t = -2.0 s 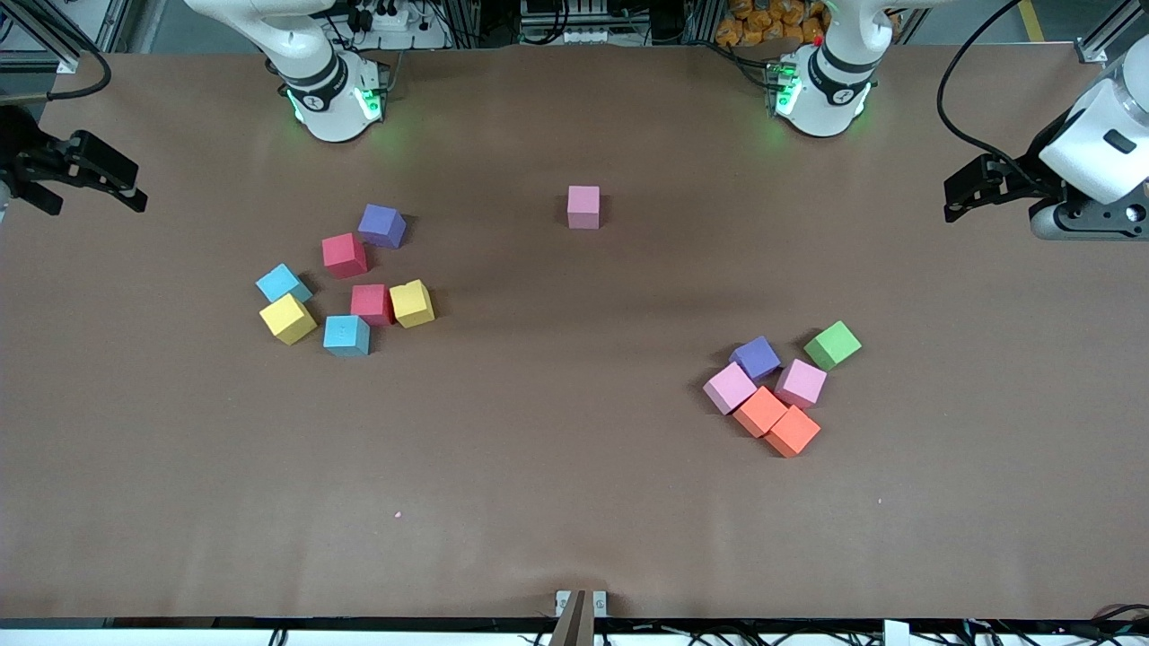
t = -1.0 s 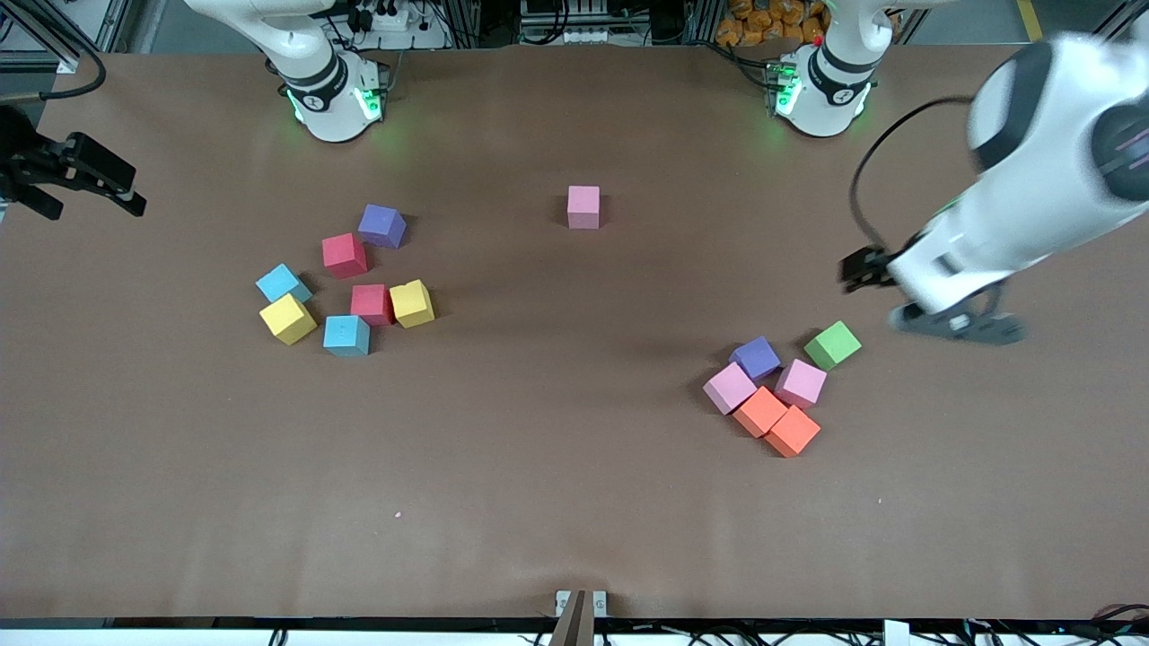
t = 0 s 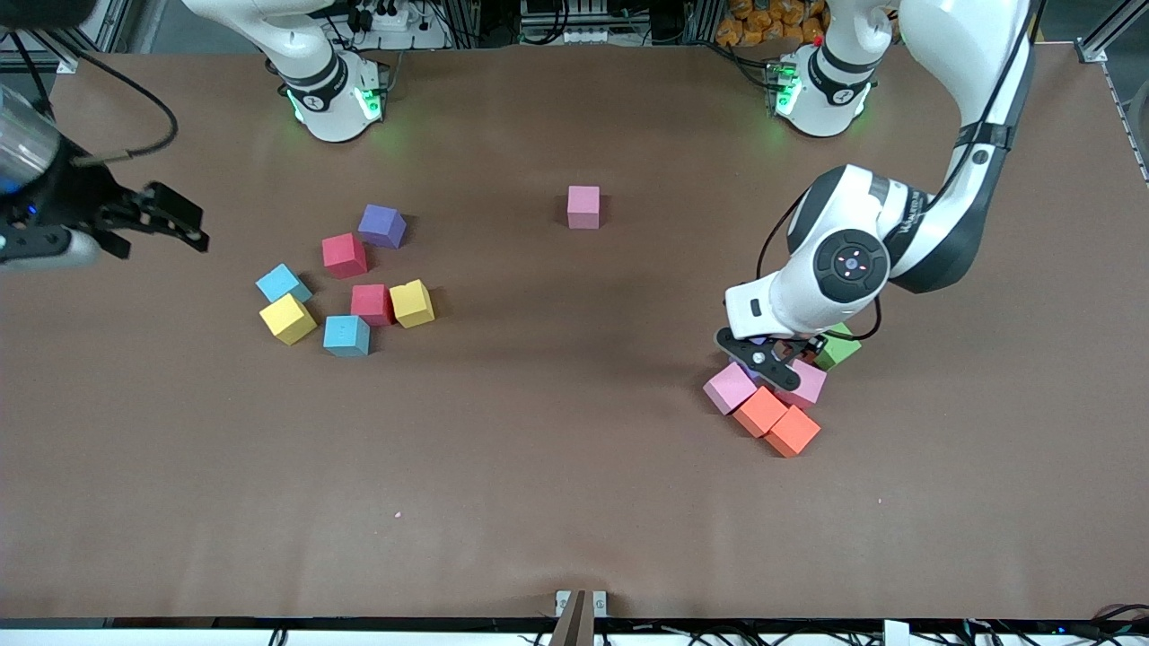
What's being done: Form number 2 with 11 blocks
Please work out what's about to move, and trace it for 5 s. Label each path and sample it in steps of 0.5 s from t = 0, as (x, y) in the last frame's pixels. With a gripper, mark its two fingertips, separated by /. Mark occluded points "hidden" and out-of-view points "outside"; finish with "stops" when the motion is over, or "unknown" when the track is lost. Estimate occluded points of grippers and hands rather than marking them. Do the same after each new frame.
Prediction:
purple block: (756, 359) (756, 359) (756, 359) (756, 359) (756, 359) (756, 359) (755, 358) (749, 350) (743, 341) (712, 289) (673, 245)
robot's left gripper: (738, 318)/(785, 349) (741, 321)/(783, 356) (742, 335)/(781, 369) (741, 339)/(779, 373) (739, 341)/(776, 376) (738, 341)/(774, 375) (736, 342)/(771, 376) (738, 345)/(765, 371) (735, 332)/(756, 353) (709, 275)/(725, 299) (670, 230)/(677, 255)
robot's right gripper: (134, 252)/(205, 246) (184, 327)/(249, 321) (269, 372)/(326, 365) (296, 368)/(349, 360) (313, 356)/(365, 348) (329, 346)/(378, 337) (385, 319)/(431, 308) (397, 311)/(442, 298) (387, 314)/(432, 300) stops

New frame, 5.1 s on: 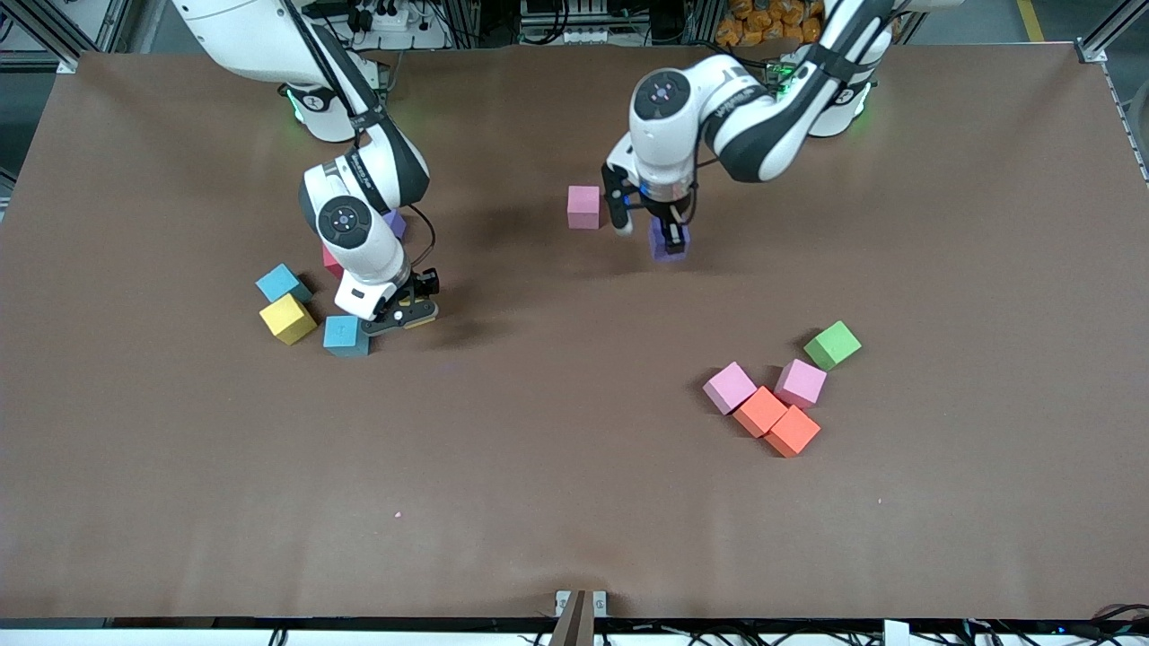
purple block: (668, 240) (651, 221) (635, 207) (627, 202) (621, 204) stops
yellow block: (411, 305) (395, 316) (385, 320) (396, 307) (408, 288) (402, 279) (393, 272) (397, 267) (416, 251) (449, 230) (486, 213)
robot's left gripper: (666, 226)/(672, 251) (649, 208)/(652, 233) (631, 189)/(634, 213) (626, 187)/(629, 209) (621, 191)/(624, 212) (616, 195)/(618, 217) (615, 195)/(617, 219) (617, 186)/(621, 224) (625, 174)/(630, 213) (657, 223)/(678, 262) (695, 271)/(739, 299)
robot's right gripper: (396, 309)/(425, 300) (376, 313)/(402, 306) (365, 321)/(392, 315) (382, 299)/(409, 289) (386, 285)/(413, 272) (387, 278)/(413, 263) (370, 271)/(394, 253) (374, 269)/(397, 250) (397, 252)/(416, 231) (437, 239)/(453, 217) (480, 222)/(490, 200)

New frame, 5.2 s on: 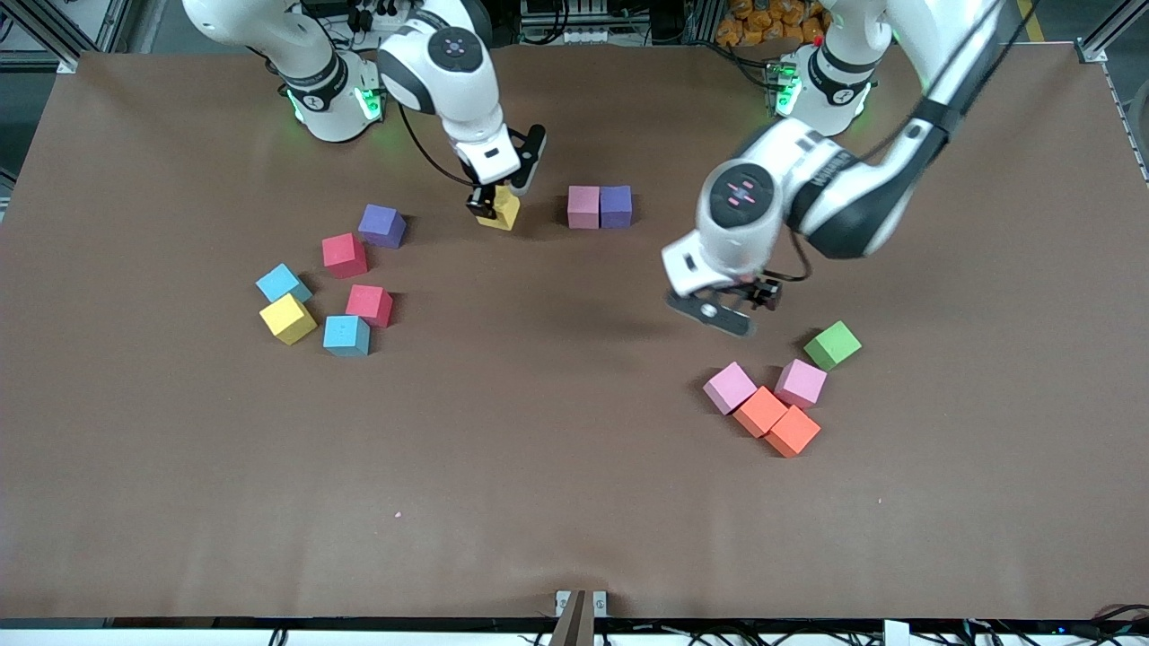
yellow block: (497, 208) (512, 216) (529, 221) (540, 209) (542, 207) (546, 208) stops
robot's left gripper: (703, 284)/(753, 304) (728, 338)/(780, 325) (707, 371)/(745, 338) (705, 393)/(740, 358) (708, 397)/(742, 363) (706, 402)/(740, 369) (706, 404)/(740, 372) (709, 402)/(736, 378) (713, 403)/(735, 384) (694, 392)/(717, 375) (667, 353)/(693, 339)
robot's right gripper: (491, 217)/(499, 196) (508, 225)/(513, 204) (526, 231)/(530, 211) (539, 220)/(541, 200) (540, 217)/(543, 197) (545, 219)/(548, 199) (547, 220)/(550, 200) (549, 221)/(551, 201) (550, 223)/(552, 200) (553, 224)/(556, 187) (538, 224)/(545, 186)

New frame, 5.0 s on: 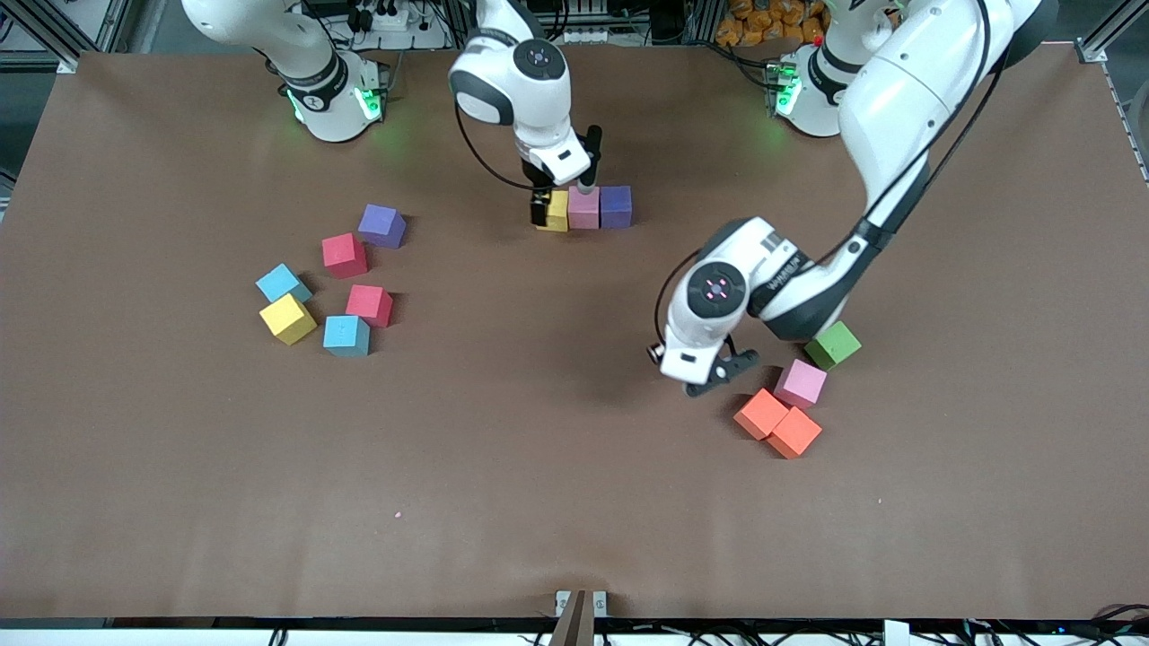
pink block: hidden (657, 296) (635, 275) (623, 259) (621, 250) (616, 244) (613, 240) stops
robot's left gripper: (669, 357)/(694, 342) (649, 309)/(677, 300) (614, 270)/(643, 267) (607, 258)/(635, 257) (606, 247)/(633, 247) (601, 242)/(627, 241) stops
robot's right gripper: (541, 224)/(548, 187) (442, 248)/(464, 208) (285, 300)/(331, 270) (210, 312)/(261, 287) (245, 332)/(289, 306) (246, 342)/(286, 314) (254, 341)/(293, 311) (252, 338)/(291, 308) (247, 333)/(287, 304) (248, 328)/(287, 301) (255, 328)/(291, 303)

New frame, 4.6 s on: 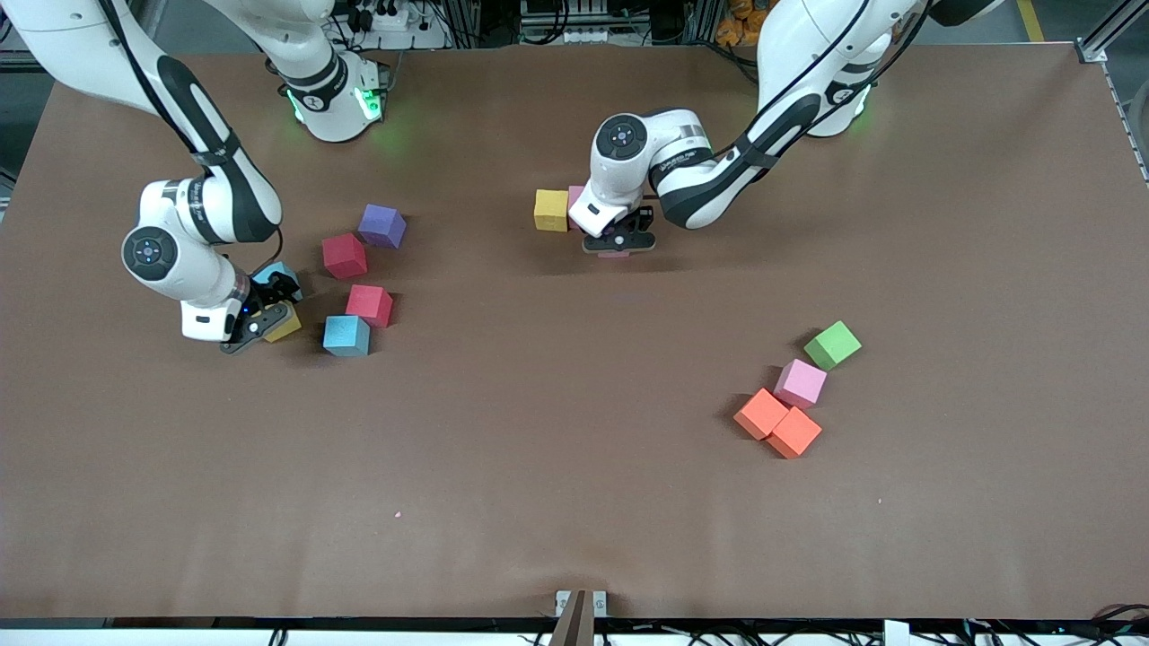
yellow block: (276, 319) (276, 320) (269, 328) (275, 337) (310, 346) (350, 349) (445, 339) (528, 332) hidden (621, 269) hidden
robot's left gripper: (599, 236)/(625, 234) (599, 236)/(626, 234) (600, 235)/(626, 233) (595, 233)/(638, 230) (596, 242)/(640, 237) (625, 283)/(672, 271) (676, 332)/(721, 310) (703, 353)/(747, 330) (733, 381)/(778, 361) (737, 402)/(782, 383) (738, 408)/(784, 389)
robot's right gripper: (251, 328)/(290, 301) (257, 328)/(291, 304) (254, 335)/(280, 318) (253, 341)/(280, 324) (290, 354)/(320, 338) (325, 352)/(355, 338) (438, 338)/(470, 326) (530, 331)/(561, 322) (568, 308)/(598, 302) (603, 272)/(632, 266) (604, 273)/(632, 268)

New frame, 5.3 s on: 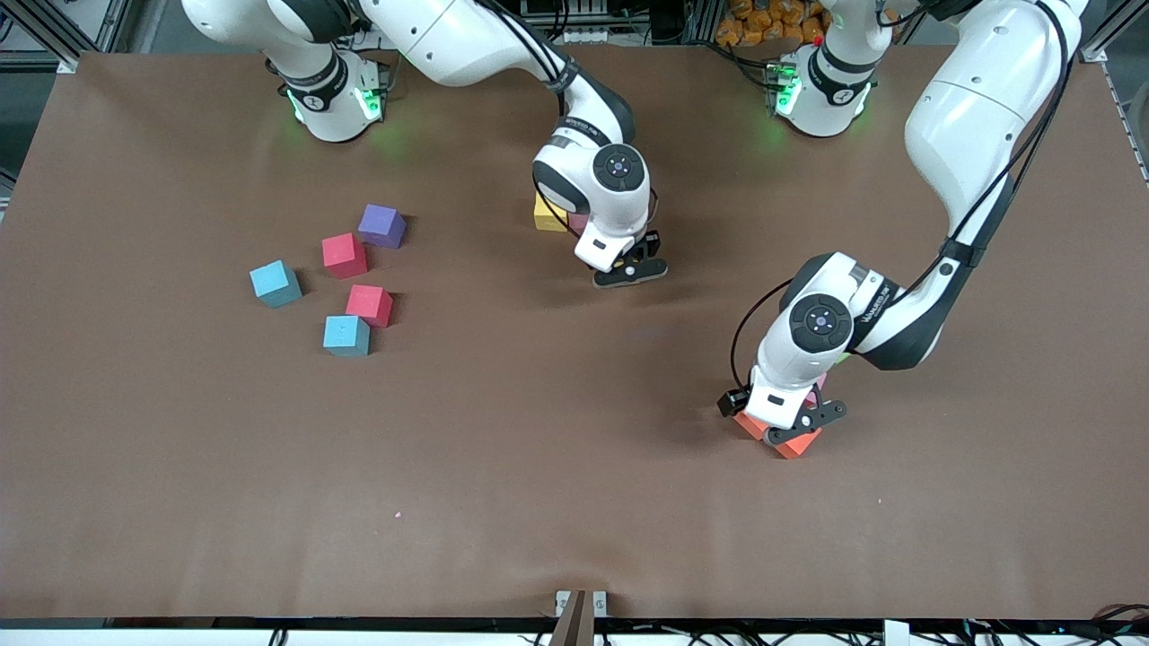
orange block: (759, 413) (760, 413) (761, 414) (756, 414) (751, 413) (745, 412) (693, 395) hidden (566, 314) (566, 300) (566, 286)
robot's left gripper: (734, 412)/(779, 392) (733, 414)/(777, 394) (738, 416)/(782, 396) (739, 421)/(781, 400) (747, 424)/(781, 405) (732, 418)/(759, 404) (678, 398)/(706, 387) (616, 364)/(644, 355) (549, 321)/(575, 306) (537, 300)/(549, 275) (562, 294)/(565, 267)
robot's right gripper: (607, 269)/(634, 264) (606, 267)/(633, 261) (606, 267)/(633, 261) (597, 266)/(640, 258) (576, 262)/(624, 254) (423, 283)/(476, 281) (324, 317)/(375, 313) (296, 346)/(344, 344) (314, 345)/(361, 341) (317, 339)/(363, 332) (321, 336)/(362, 330)

